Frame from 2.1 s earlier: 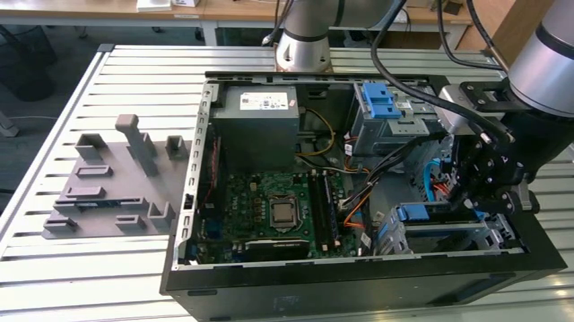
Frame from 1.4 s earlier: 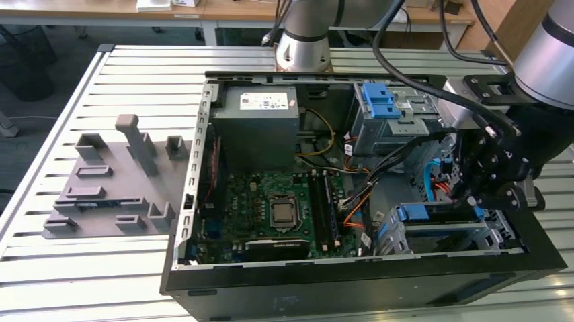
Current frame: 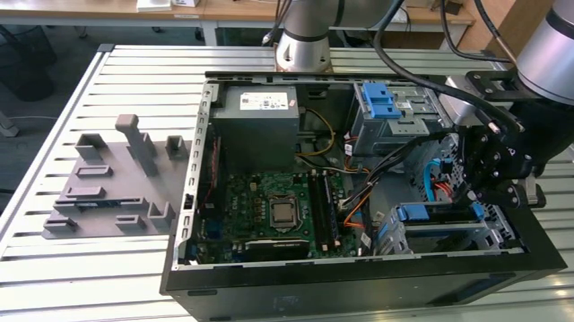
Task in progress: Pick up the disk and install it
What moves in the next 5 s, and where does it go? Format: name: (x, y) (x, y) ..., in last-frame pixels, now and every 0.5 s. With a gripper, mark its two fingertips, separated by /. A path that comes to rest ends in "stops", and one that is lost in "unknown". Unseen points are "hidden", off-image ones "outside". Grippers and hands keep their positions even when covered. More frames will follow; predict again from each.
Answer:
gripper: (464, 200)/(464, 201) (469, 195)/(469, 195) (468, 195)/(469, 195) (465, 195)/(465, 195) (464, 194)/(464, 194) (466, 191)/(466, 191) (453, 192)/(453, 192) (453, 188)/(453, 188) (454, 182)/(455, 182) (451, 175)/(451, 175) (450, 166)/(450, 166)

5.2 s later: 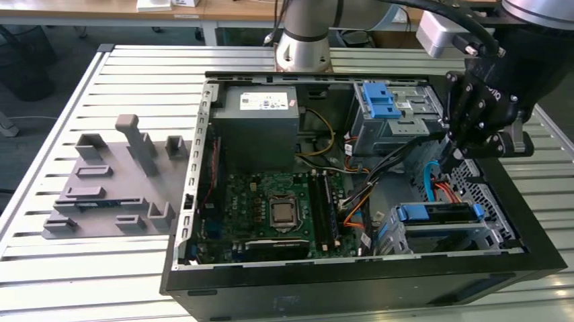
gripper: (449, 163)/(449, 164) (448, 160)/(448, 161) (447, 159)/(447, 160) (442, 153)/(448, 165) (440, 155)/(448, 170) (440, 159)/(448, 174) (440, 159)/(449, 174) (440, 159)/(449, 174) (442, 163)/(446, 170) stops

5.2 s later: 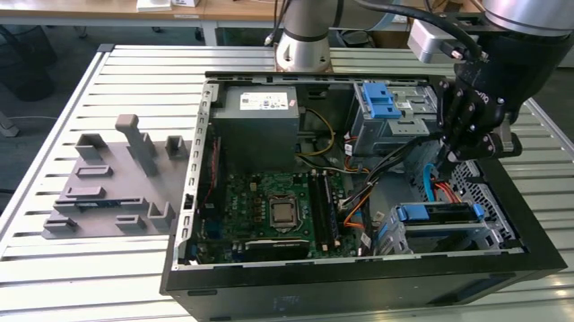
gripper: (444, 167)/(445, 167) (445, 168)/(446, 169) (444, 169)/(447, 174) (442, 167)/(450, 180) (442, 171)/(449, 183) (442, 176)/(445, 179) (438, 170)/(440, 174) (437, 175)/(439, 179) stops

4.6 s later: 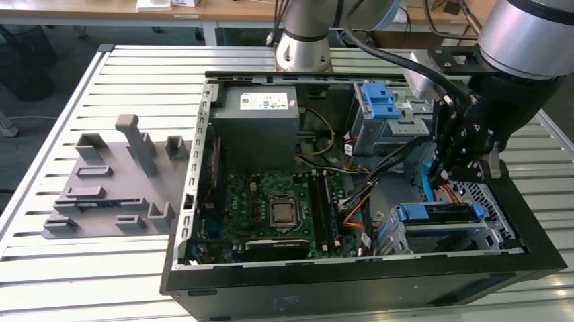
gripper: (437, 177)/(438, 181) (437, 181)/(438, 185) (438, 185)/(440, 189) (439, 189)/(441, 193) (439, 193)/(441, 197) (440, 196)/(442, 200) (441, 199)/(443, 203) stops

